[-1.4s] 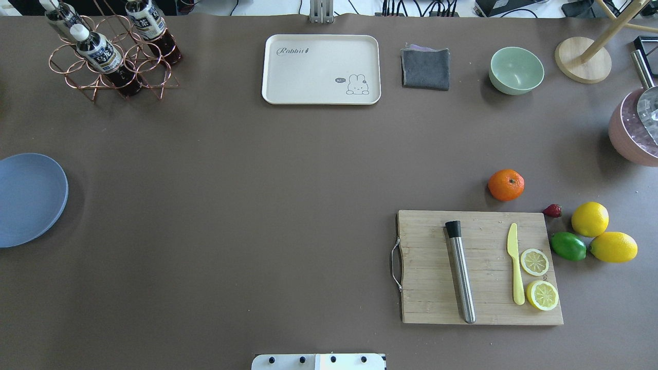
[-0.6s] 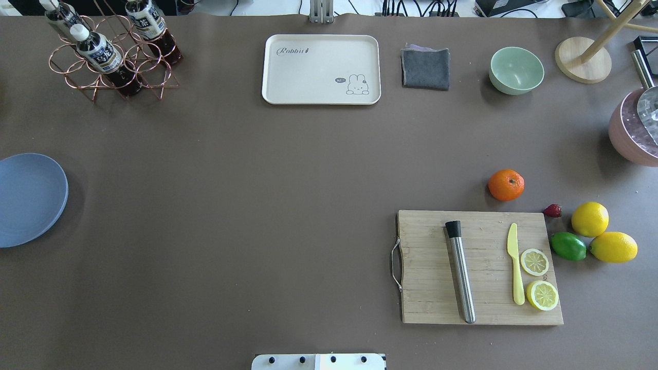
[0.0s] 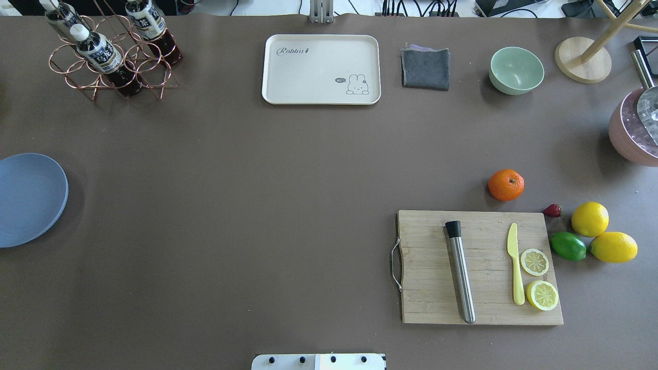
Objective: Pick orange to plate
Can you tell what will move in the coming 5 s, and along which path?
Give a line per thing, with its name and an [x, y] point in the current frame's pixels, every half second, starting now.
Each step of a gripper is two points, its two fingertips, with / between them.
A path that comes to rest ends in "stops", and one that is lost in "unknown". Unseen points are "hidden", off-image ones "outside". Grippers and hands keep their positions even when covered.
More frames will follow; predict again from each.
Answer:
robot's right gripper: outside outside outside outside outside outside outside [656, 135]/outside [641, 138]/outside stops

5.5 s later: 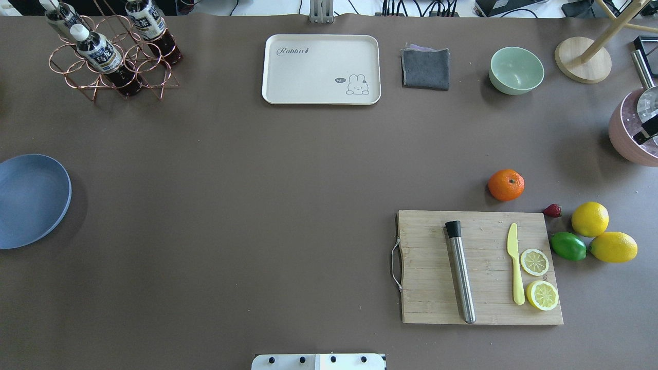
blue plate: [16, 201] [55, 184] [124, 155] [220, 187] [303, 215] [317, 220] [327, 224] stops
orange: [506, 185] [506, 185] [506, 185] [506, 185] [506, 185] [506, 185] [506, 185] [506, 185] [502, 184] [443, 177] [358, 207]
robot's left gripper: outside [17, 173]/[19, 173] [76, 154]/[78, 153] [196, 192]/[198, 191] [262, 223]/[263, 223] [279, 231]/[281, 230] [277, 234]/[285, 232] [261, 236]/[296, 227] [260, 234]/[295, 225] [230, 199]/[264, 190] [144, 164]/[178, 163]
robot's right gripper: [637, 141]/outside [635, 139]/outside [613, 140]/[644, 127] [562, 142]/[593, 133] [513, 158]/[545, 151] [498, 174]/[529, 165] [493, 184]/[524, 173] [491, 189]/[521, 178] [489, 188]/[513, 179] [433, 177]/[460, 170] [339, 210]/[369, 206]

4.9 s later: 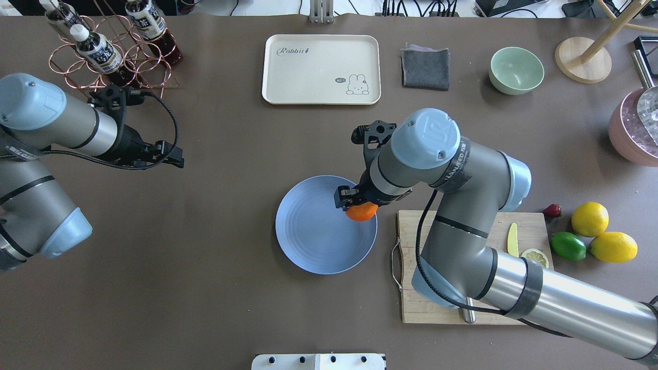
orange: [361, 206] [335, 221] stops
robot's left gripper: [151, 167]/[185, 165] [121, 156]/[155, 156] [119, 155]/[153, 155] [119, 155]/[152, 154] [78, 126]/[112, 123] outside/[9, 127] outside outside outside outside outside
robot's right gripper: [346, 206]/[376, 202] [309, 229]/[340, 225] [311, 225]/[341, 222] [310, 224]/[348, 220] [337, 195]/[377, 193] [456, 144]/[497, 142] [628, 115]/outside outside outside outside outside

